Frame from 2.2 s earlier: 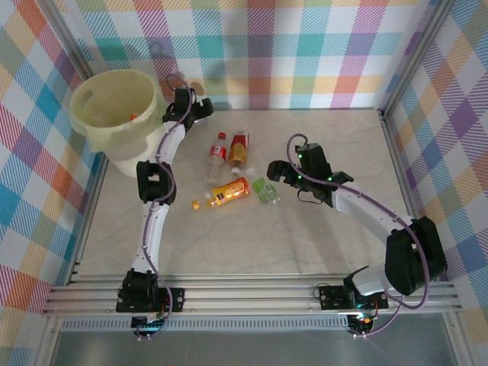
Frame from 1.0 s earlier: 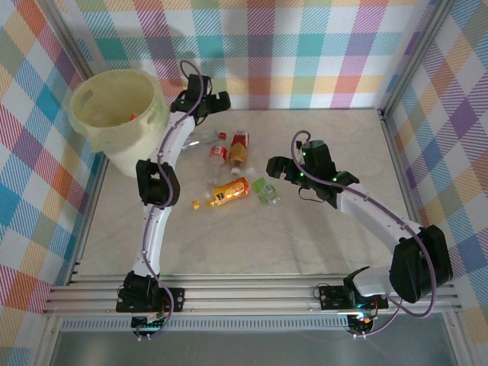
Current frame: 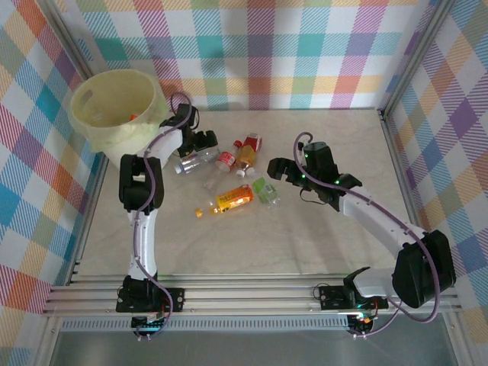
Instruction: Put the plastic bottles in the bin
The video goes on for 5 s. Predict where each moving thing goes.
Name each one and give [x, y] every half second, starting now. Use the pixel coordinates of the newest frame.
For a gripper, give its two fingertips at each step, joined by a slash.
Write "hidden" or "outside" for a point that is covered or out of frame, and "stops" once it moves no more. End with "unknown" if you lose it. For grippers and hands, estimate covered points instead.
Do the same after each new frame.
clear bottle with white cap: [198, 159] [200, 166] [205, 169] [207, 168] [205, 170] [204, 172] [198, 173] [189, 141] [171, 123] [152, 106] [137, 93]
robot's left gripper: [192, 151]/[213, 144] [191, 165]/[212, 157] [188, 155]/[208, 153] [192, 154]/[213, 152] [196, 160]/[216, 160] [197, 167]/[213, 168] [192, 167]/[204, 166] [185, 133]/[198, 132] [128, 82]/[142, 75] [112, 75]/[123, 66] [117, 81]/[135, 65]

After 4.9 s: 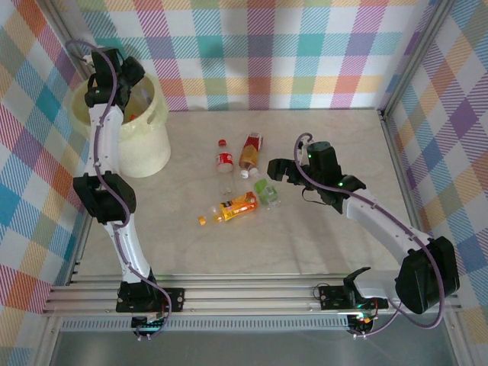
green-label bottle: [265, 191] [265, 191] [266, 190] [266, 190] [266, 180] [265, 168] [260, 164] [252, 165] [236, 161] [191, 140] [158, 121]
robot's left gripper: [116, 81]/[132, 67] [125, 82]/[145, 65] [140, 88]/[163, 72] [148, 111]/[170, 96] [187, 118]/[210, 108] [222, 143]/[244, 133] [242, 162]/[263, 153] [252, 161]/[264, 156] [238, 159]/[251, 155] [181, 132]/[197, 129] [118, 93]/[138, 91]
robot's right gripper: [271, 166]/[294, 169] [269, 175]/[292, 177] [261, 195]/[284, 193] [262, 198]/[281, 196] [269, 195]/[282, 193] [268, 181]/[281, 179] [257, 175]/[268, 172] [250, 176]/[260, 172] [248, 180]/[267, 171] [253, 168]/[276, 162] [254, 167]/[277, 162]

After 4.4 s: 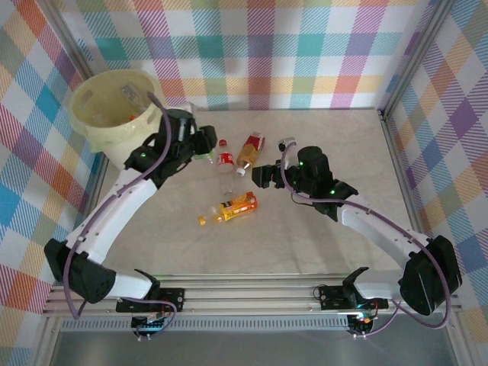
orange-label bottle: [231, 208] [231, 208] [231, 208] [231, 208] [231, 208] [231, 208] [231, 208] [232, 209] [236, 213] [232, 199] [204, 165]
green-label bottle: [198, 143] [165, 125] [131, 106] [118, 108] [121, 116] stops
robot's left gripper: [193, 135]/[209, 132] [127, 101]/[146, 99] [101, 76]/[121, 77] [121, 85]/[142, 95] [119, 79]/[149, 87] [160, 102]/[189, 98] [221, 159]/[246, 172] [236, 191]/[250, 207] [241, 205]/[250, 218] [242, 194]/[251, 203] [198, 150]/[211, 151]
robot's right gripper: [253, 169]/[275, 163] [254, 167]/[277, 162] [254, 166]/[277, 163] [254, 166]/[277, 162] [256, 164]/[280, 162] [263, 166]/[288, 167] [269, 170]/[294, 172] [286, 173]/[312, 178] [290, 177]/[317, 182] [286, 177]/[313, 178] [270, 174]/[294, 170]

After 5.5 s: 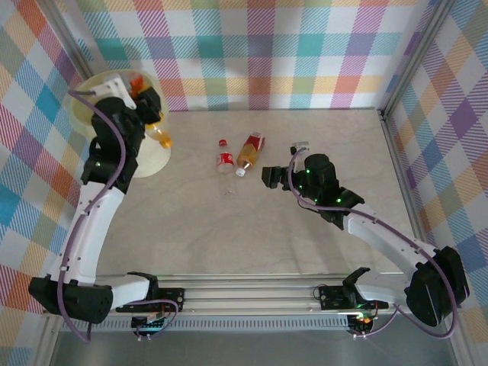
orange-label bottle: [148, 108] [122, 93] [111, 89] [116, 100] [122, 106] [125, 109] [127, 111] stops
robot's left gripper: [134, 94]/[148, 89] [89, 61]/[102, 53] [89, 75]/[100, 67] [89, 91]/[113, 73] [102, 93]/[124, 76] [115, 95]/[124, 87] [116, 101]/[129, 93] [119, 103]/[131, 96] [123, 108]/[134, 101] [125, 108]/[137, 102] [116, 108]/[137, 96]

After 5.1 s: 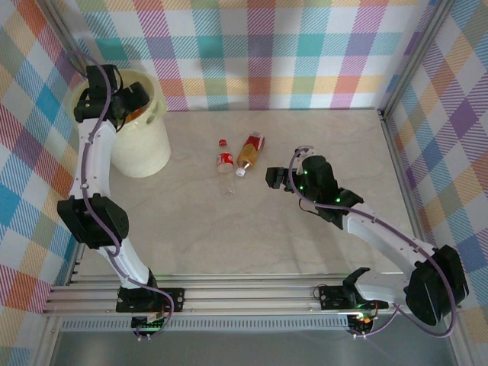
clear bottle with red cap and label: [226, 167] [226, 167] [226, 167] [223, 167] [218, 167] [210, 173] [194, 160] [156, 130] [110, 95] [88, 75] [101, 80]
robot's left gripper: [115, 109]/[139, 95] [153, 111]/[181, 100] [202, 150]/[228, 144] [210, 164]/[229, 160] [209, 168]/[224, 164] [204, 174]/[217, 171] [191, 154]/[205, 152] [147, 120]/[164, 118] [87, 76]/[107, 72] [66, 61]/[85, 60] [96, 66]/[113, 73]
robot's right gripper: [270, 171]/[295, 171] [274, 170]/[299, 172] [277, 170]/[302, 175] [279, 171]/[305, 175] [278, 172]/[304, 176] [276, 172]/[301, 176] [266, 170]/[289, 171] [259, 169]/[281, 169] [257, 166]/[279, 167] stops

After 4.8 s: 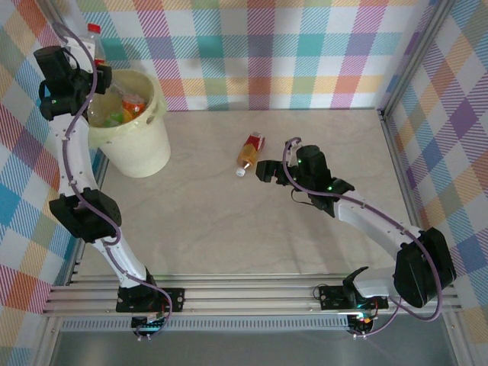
clear bottle with red cap and label: [96, 77] [108, 87] [118, 107] stops
amber tea bottle with red label: [250, 153] [250, 153] [250, 153] [250, 153] [250, 153] [250, 153] [251, 153] [252, 153] [244, 159] [226, 162] [213, 160]
robot's left gripper: [85, 63]/[103, 67] [96, 70]/[121, 82] [106, 66]/[136, 76] [153, 68]/[184, 73] [210, 112]/[237, 114] [230, 144]/[254, 145] [238, 148]/[259, 150] [244, 150]/[258, 152] [238, 155]/[253, 157] [216, 165]/[231, 165] [190, 146]/[207, 144]
robot's right gripper: [259, 166]/[281, 167] [257, 166]/[280, 167] [257, 166]/[280, 167] [266, 167]/[289, 171] [275, 170]/[299, 176] [278, 171]/[302, 178] [282, 172]/[306, 178] [281, 175]/[306, 179] [266, 181]/[289, 179] [256, 181]/[278, 178] [250, 175]/[272, 172]

